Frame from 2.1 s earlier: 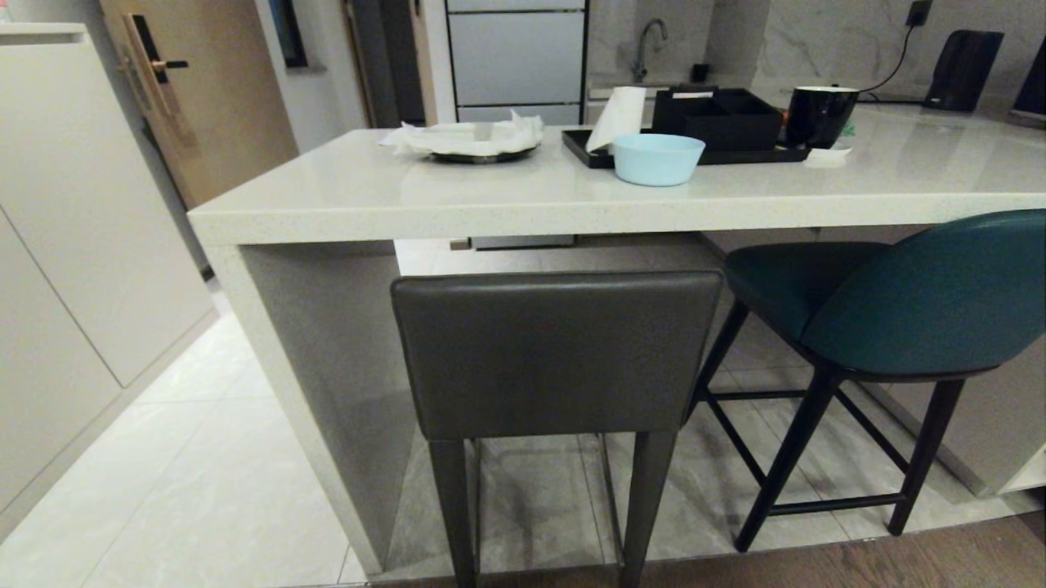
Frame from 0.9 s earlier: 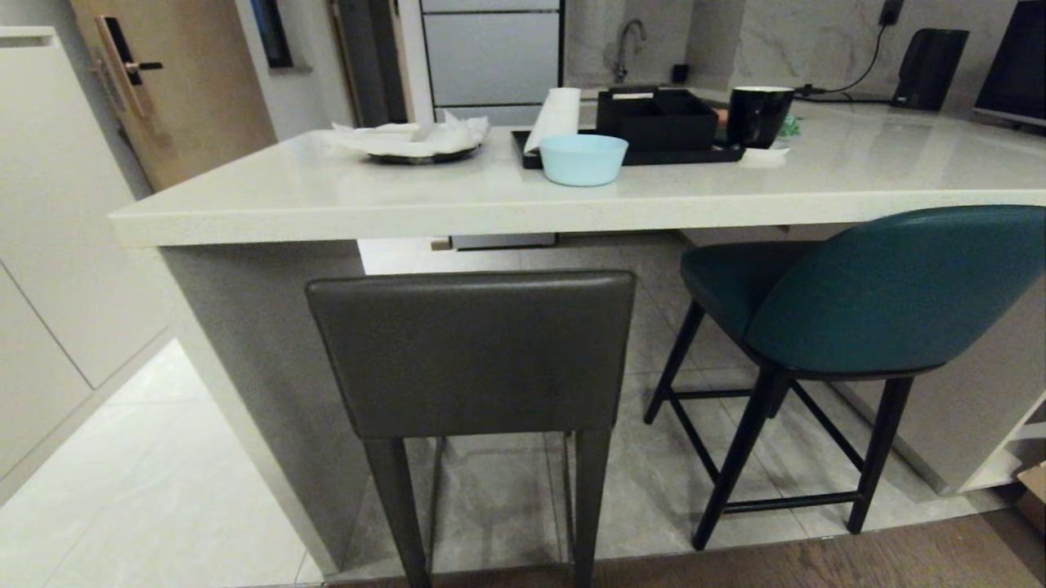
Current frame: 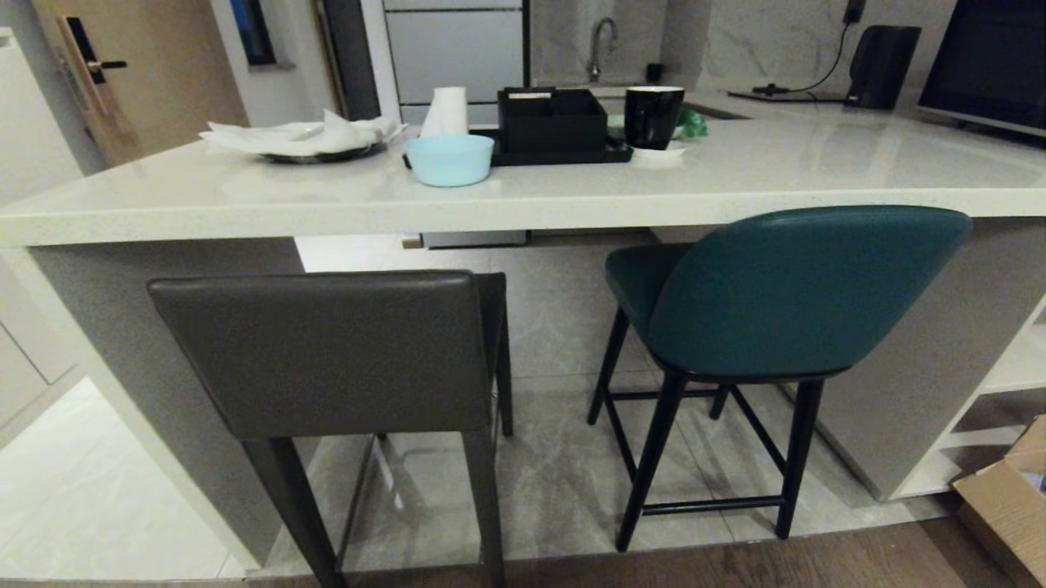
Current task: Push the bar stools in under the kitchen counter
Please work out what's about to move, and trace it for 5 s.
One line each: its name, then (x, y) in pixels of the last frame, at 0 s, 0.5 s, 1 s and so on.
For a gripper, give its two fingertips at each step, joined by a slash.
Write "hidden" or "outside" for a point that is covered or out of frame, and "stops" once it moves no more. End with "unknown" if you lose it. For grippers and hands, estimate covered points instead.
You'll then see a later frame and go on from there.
teal bar stool with black legs: (763, 343) (712, 343) (660, 345) (607, 346) (552, 347) (516, 348) (517, 360) (517, 387) (518, 405) stops
left gripper: outside outside outside outside outside outside outside outside outside (26, 488)/(36, 503) (127, 426)/(135, 439)

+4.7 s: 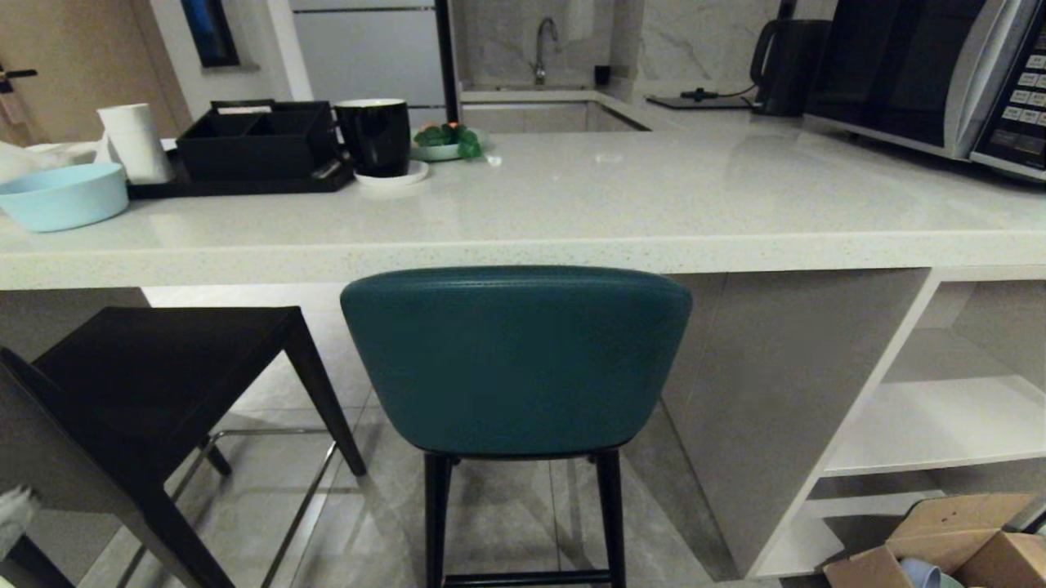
left gripper: (26, 488)/(36, 503) (216, 372)/(223, 382) (303, 347)/(308, 357) (330, 317)/(333, 325) (339, 319)/(342, 327) (348, 320)/(351, 328) (356, 320)/(360, 328) (356, 304)/(360, 312) (359, 308)/(363, 316) (371, 311)/(374, 319) (374, 312)/(378, 320)
right gripper: outside (866, 457)/(865, 469) (782, 412)/(780, 422) (725, 374)/(724, 383) (705, 363)/(703, 372) (684, 352)/(683, 360) (666, 340)/(664, 348) (658, 328)/(656, 336) (649, 325)/(648, 333) (651, 314)/(650, 322) (646, 307)/(645, 315)

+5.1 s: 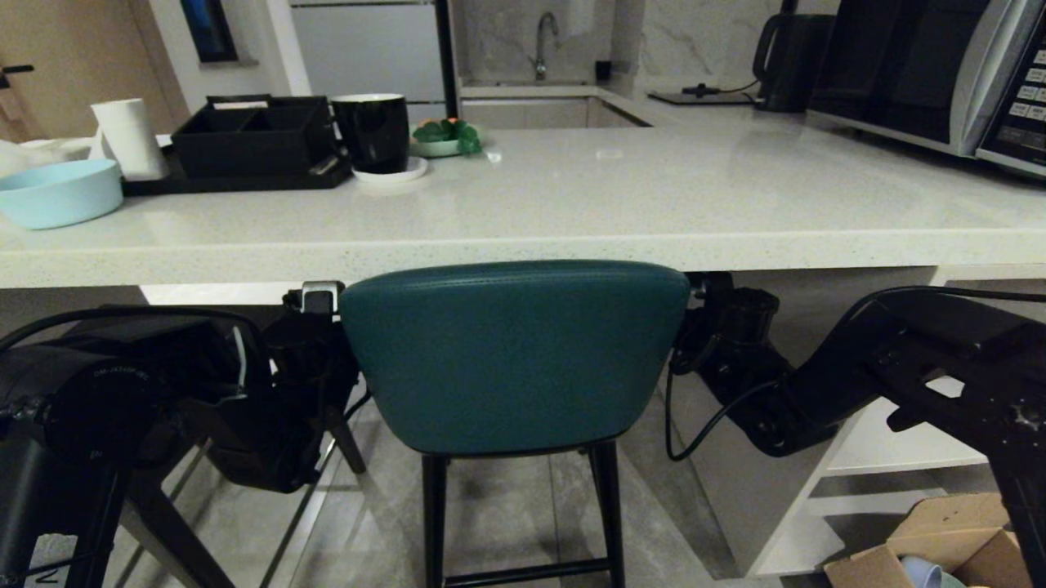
teal bar stool with black legs: (518, 402) (509, 416) (511, 419) (513, 421) (515, 422) (516, 423) stops
left gripper: (374, 312)/(378, 320) (364, 313)/(367, 322) (367, 320)/(370, 328) (371, 326)/(374, 334) (372, 327)/(376, 336) stops
right gripper: (644, 305)/(642, 314) (649, 319)/(647, 327) (647, 321)/(645, 329) (644, 322)/(643, 330) (645, 321)/(644, 329) (647, 320)/(645, 328) (649, 319)/(648, 327) (651, 319)/(649, 327) stops

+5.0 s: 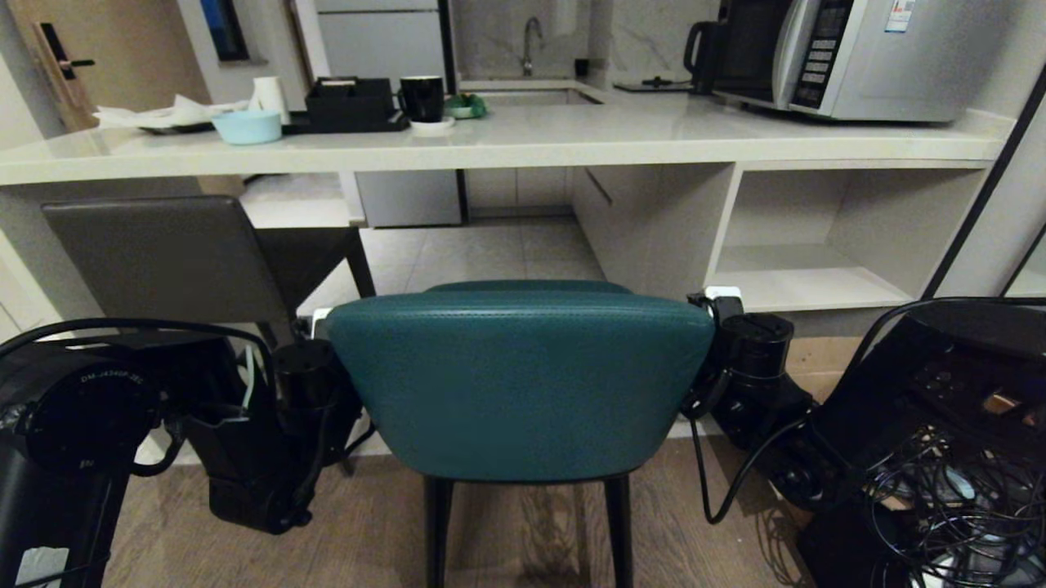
left gripper: (378, 333)/(381, 341) (373, 338)/(376, 346) (365, 335)/(369, 343) (366, 332)/(369, 341) (346, 323)/(350, 332) (316, 329)/(321, 337) (324, 334)/(328, 342) (343, 337)/(346, 345) (342, 339)/(345, 347) (311, 338)/(315, 346) (256, 358)/(261, 367)
right gripper: (655, 325)/(654, 333) (648, 310)/(646, 318) (637, 300)/(636, 308) (642, 299)/(640, 307) (646, 299)/(645, 307) (664, 310)/(662, 319) (672, 336)/(671, 344) (660, 339)/(658, 347) (654, 331)/(653, 340) (687, 324)/(685, 332) (751, 314)/(749, 323)

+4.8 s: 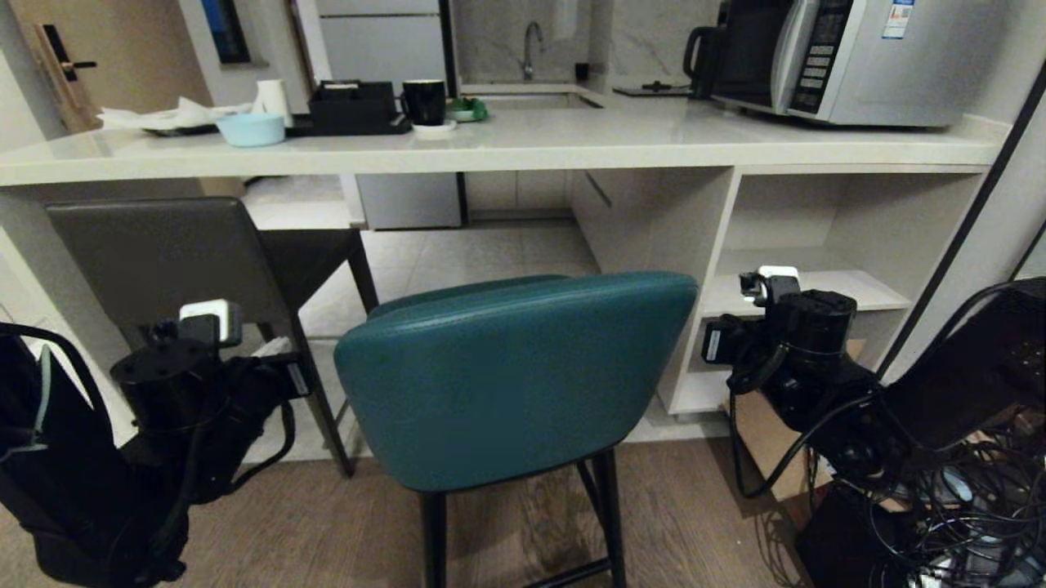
teal bar stool with black legs: (513, 425) (513, 425) (513, 425) (513, 425) (513, 425) (513, 425) (513, 425) (513, 424) (513, 417) (513, 403) (559, 401)
left gripper: (284, 336)/(289, 345) (217, 387)/(224, 397) outside outside outside outside outside outside outside outside outside
right gripper: (709, 320)/(708, 328) (807, 305)/(804, 315) outside outside outside outside outside outside outside outside outside

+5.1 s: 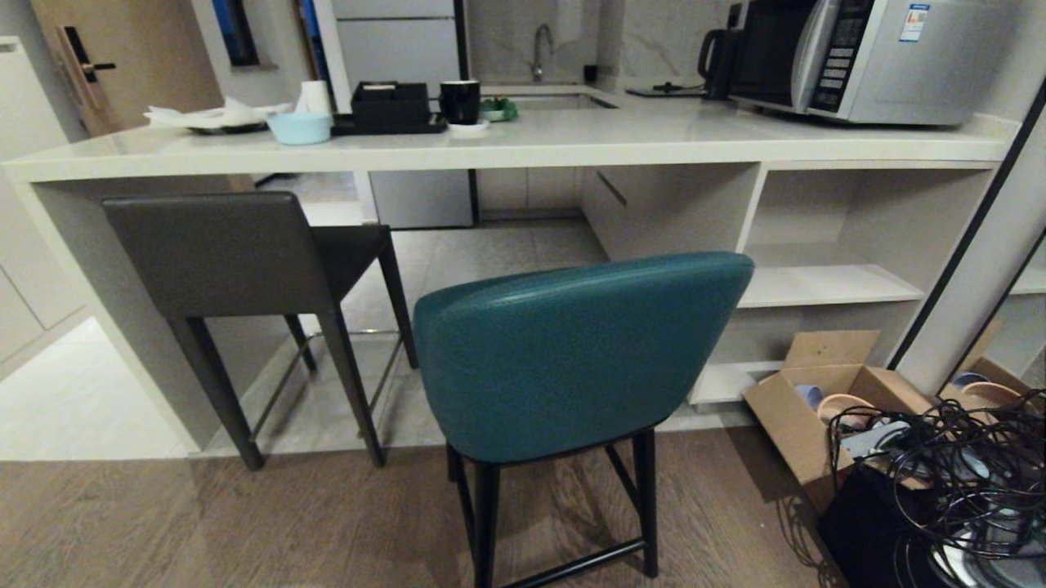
teal bar stool with black legs: (572, 400) (633, 400) (696, 399) (754, 397) (813, 395) (856, 394) (877, 394) (900, 402) (938, 445) (970, 501) (1005, 559)

